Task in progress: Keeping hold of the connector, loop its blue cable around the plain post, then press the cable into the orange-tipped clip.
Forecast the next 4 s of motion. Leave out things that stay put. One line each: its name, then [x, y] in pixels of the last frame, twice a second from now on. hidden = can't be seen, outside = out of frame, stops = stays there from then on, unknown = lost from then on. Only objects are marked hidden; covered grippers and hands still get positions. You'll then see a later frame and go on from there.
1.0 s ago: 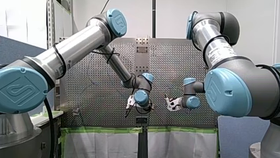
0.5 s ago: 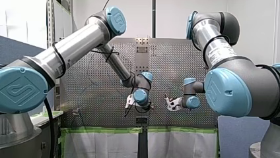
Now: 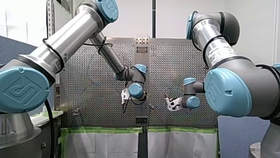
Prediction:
robot's left gripper: [143, 97] [143, 88] [139, 80] [136, 73] stops

